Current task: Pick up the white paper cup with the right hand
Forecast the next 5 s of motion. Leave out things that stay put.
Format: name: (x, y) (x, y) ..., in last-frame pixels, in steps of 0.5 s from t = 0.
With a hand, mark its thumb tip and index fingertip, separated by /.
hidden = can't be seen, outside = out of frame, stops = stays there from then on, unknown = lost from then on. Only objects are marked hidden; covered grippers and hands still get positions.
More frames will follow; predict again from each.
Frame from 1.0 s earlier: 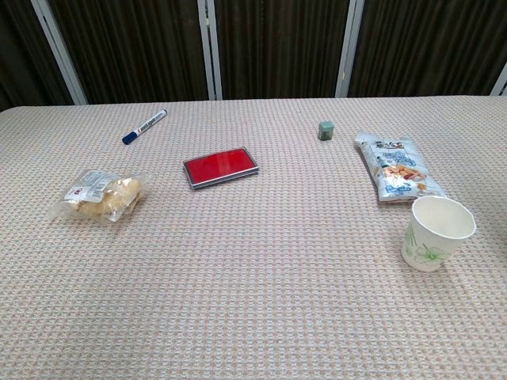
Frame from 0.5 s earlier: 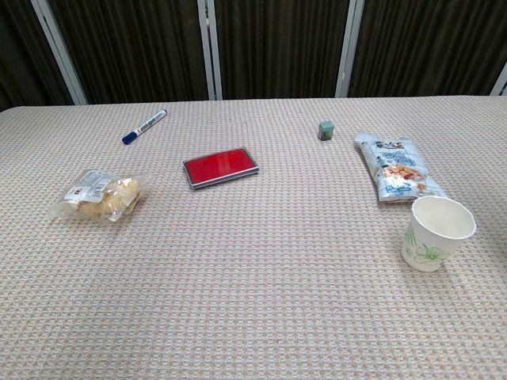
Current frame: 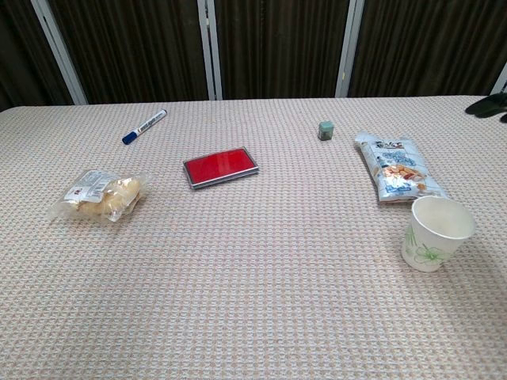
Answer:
white paper cup: (436, 233) (436, 233) (437, 233) (429, 230) (406, 216) (413, 214) (441, 208) (443, 209) (450, 211) (436, 198) (414, 192)
five-fingered robot hand: (505, 194)/(466, 111) (441, 249)/(400, 165) (443, 251)/(415, 193) (431, 236)/(418, 200) (408, 219)/(404, 187) (423, 223)/(418, 180) (461, 231)/(448, 168) (433, 235)/(419, 180) (429, 231)/(421, 197) (410, 212)/(409, 178) (394, 184)/(405, 158)

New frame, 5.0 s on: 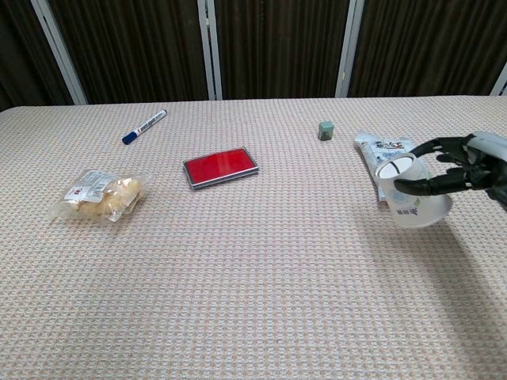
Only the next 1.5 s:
white paper cup: (414, 192) (429, 221) (452, 222) (452, 222)
five-fingered robot hand: (394, 184)/(405, 158) (420, 212)/(429, 186) (457, 218)/(467, 170) outside

